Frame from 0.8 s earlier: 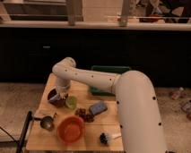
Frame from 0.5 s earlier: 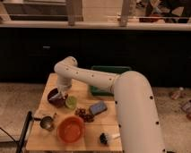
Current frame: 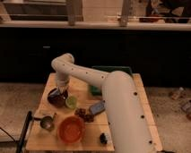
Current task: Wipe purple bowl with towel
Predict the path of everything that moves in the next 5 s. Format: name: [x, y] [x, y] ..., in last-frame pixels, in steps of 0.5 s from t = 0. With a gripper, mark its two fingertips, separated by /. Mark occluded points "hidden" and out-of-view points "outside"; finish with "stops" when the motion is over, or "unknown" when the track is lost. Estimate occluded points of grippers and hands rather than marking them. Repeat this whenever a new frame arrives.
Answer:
blue-gray towel: [55, 93] [50, 95] [53, 97] [56, 100] [54, 99] [50, 97] [47, 95] [52, 100] [58, 104] [57, 98] [52, 96]
robot's right gripper: [61, 93]/[60, 92] [55, 95]/[54, 94] [53, 101]/[52, 100] [61, 101]/[60, 100] [62, 96]/[61, 95] [58, 92]/[57, 91] [52, 96]/[51, 95] [53, 103]/[52, 103] [63, 102]/[62, 102] [64, 97]/[63, 96] [57, 95]/[56, 94]

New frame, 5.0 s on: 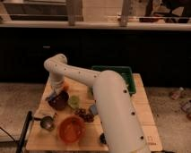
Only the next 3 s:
blue-gray towel: [52, 96] [54, 100] [55, 104] [55, 103] [53, 101] [51, 98] [48, 99]
robot's right gripper: [57, 95]/[56, 94] [52, 100]/[51, 100] [56, 104]/[55, 104] [63, 103]/[62, 103] [62, 98]/[61, 97] [57, 96]/[56, 95] [54, 97]/[53, 96]

